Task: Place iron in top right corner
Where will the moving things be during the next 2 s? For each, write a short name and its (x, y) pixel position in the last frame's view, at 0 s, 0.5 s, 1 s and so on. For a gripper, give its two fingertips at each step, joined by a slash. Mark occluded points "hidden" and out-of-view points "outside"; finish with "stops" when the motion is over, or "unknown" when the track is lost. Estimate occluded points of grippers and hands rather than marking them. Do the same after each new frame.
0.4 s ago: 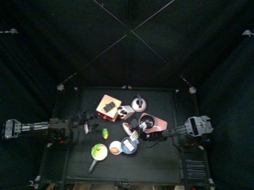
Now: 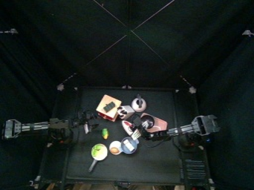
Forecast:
white and red toy iron: (129, 127) (142, 118) (157, 109) stops
robot's right gripper: (130, 127)/(132, 125) (145, 116)/(147, 115) (156, 107)/(159, 107) (155, 105)/(161, 105) (153, 105)/(160, 105)

